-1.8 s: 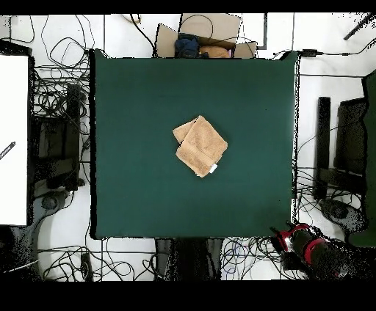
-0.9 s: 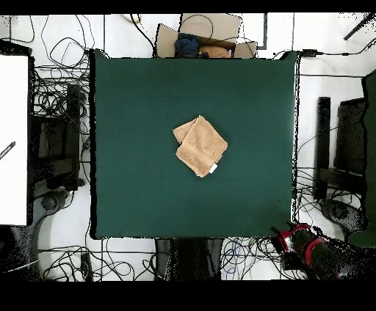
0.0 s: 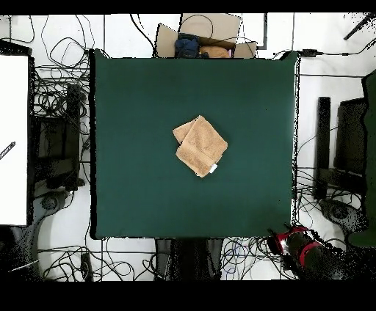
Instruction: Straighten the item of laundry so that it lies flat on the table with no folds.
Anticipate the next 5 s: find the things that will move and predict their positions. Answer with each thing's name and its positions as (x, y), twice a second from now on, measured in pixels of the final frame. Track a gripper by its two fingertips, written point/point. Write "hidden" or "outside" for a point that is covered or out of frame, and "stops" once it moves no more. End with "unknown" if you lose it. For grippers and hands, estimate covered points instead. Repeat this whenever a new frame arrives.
gripper: (269, 227)/(279, 223) (275, 226)/(285, 221) (287, 225)/(297, 220) (298, 223)/(308, 218) (297, 226)/(307, 221) (289, 229)/(299, 225) (275, 235)/(286, 230) (259, 242)/(270, 237) (247, 245)/(258, 240) (237, 249)/(249, 244) (238, 250)/(250, 246)

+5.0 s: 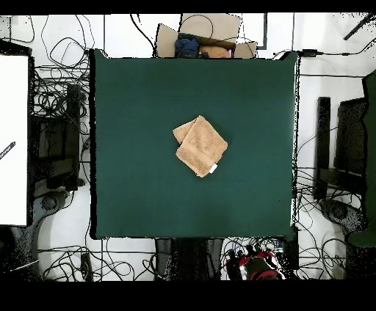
gripper: (238, 250)/(250, 245) (237, 248)/(250, 244) (241, 248)/(253, 244) (245, 248)/(257, 244) (248, 249)/(261, 245) (264, 247)/(277, 243) (283, 247)/(296, 244) (295, 247)/(307, 243) (311, 236)/(324, 232) (322, 223)/(334, 219) (321, 214)/(333, 209)

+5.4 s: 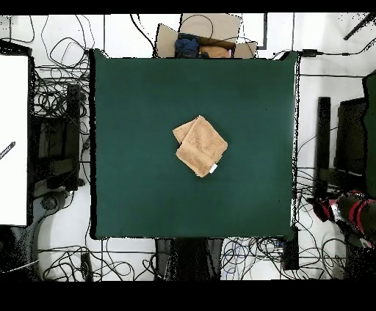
gripper: (315, 197)/(327, 192) (305, 177)/(316, 171) (294, 156)/(305, 150) (286, 137)/(297, 132) (289, 142)/(300, 137) (312, 172)/(324, 169) (319, 177)/(333, 175) stops

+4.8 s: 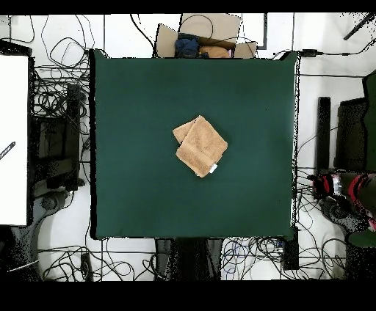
gripper: (319, 177)/(332, 174) (315, 178)/(328, 175) (295, 180)/(308, 177) (272, 179)/(285, 174) (252, 180)/(265, 175) (223, 177)/(237, 173) (188, 173)/(203, 169) (176, 173)/(191, 169) (178, 174)/(193, 171) (183, 174)/(197, 172) (193, 179)/(207, 178)

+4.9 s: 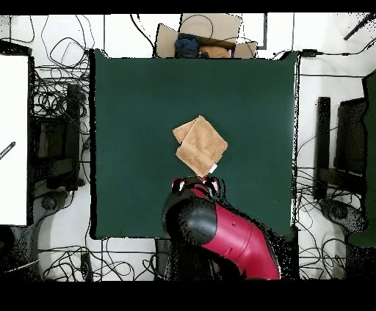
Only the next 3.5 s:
gripper: (193, 178)/(206, 177) (192, 186)/(205, 186) (185, 195)/(197, 194) (184, 197)/(196, 197) (182, 199)/(193, 198) (179, 203)/(190, 202) (176, 202)/(187, 201) (170, 198)/(181, 197)

